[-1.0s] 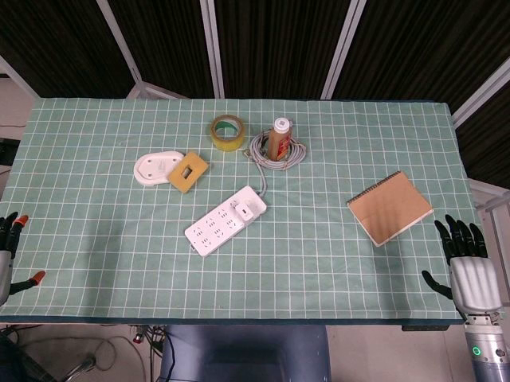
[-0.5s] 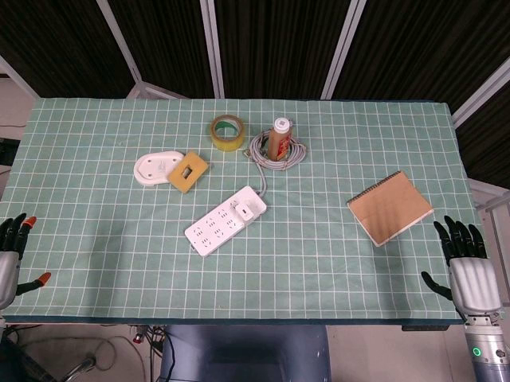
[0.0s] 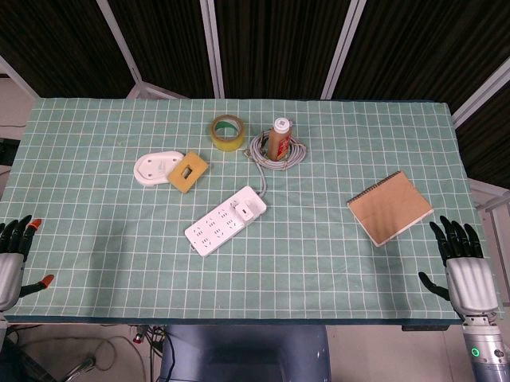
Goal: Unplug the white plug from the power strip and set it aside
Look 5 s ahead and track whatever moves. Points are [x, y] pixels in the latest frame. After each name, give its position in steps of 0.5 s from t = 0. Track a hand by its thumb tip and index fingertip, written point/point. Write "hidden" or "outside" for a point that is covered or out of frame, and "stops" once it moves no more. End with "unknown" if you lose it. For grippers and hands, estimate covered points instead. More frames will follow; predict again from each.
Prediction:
left robot hand: [53, 276]/[40, 220] [92, 248]/[106, 215] [159, 256]/[178, 233] [182, 256]/[197, 237] [189, 255]/[202, 238] [197, 255]/[210, 238] [200, 254]/[213, 236] stops
right robot hand: [419, 273]/[430, 223] [414, 274]/[422, 224] [412, 275]/[421, 224] [410, 274]/[418, 224] [409, 271]/[417, 220] [391, 263]/[393, 212] [341, 255]/[328, 206] [307, 255]/[284, 208] [287, 253]/[261, 209] [271, 246]/[245, 207] [262, 239]/[239, 206]

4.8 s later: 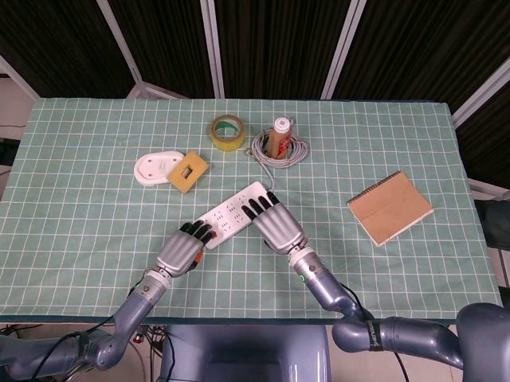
left robot hand: [202, 251]/[215, 235] [202, 250]/[216, 234] [202, 249]/[216, 233] [203, 249]/[216, 233] [204, 248]/[217, 233] [204, 247]/[218, 232] [204, 247]/[218, 232] [205, 247]/[219, 232] [206, 248]/[219, 232] [203, 247]/[216, 231] [193, 240]/[203, 216]
right robot hand: [265, 241]/[242, 207] [256, 236]/[234, 204] [253, 228]/[234, 198] [253, 224]/[236, 196] [255, 222]/[238, 196] [255, 222]/[239, 197] [255, 221]/[240, 199] [256, 220]/[240, 197] [256, 218]/[239, 194] [263, 211]/[247, 186] [292, 205]/[277, 177]

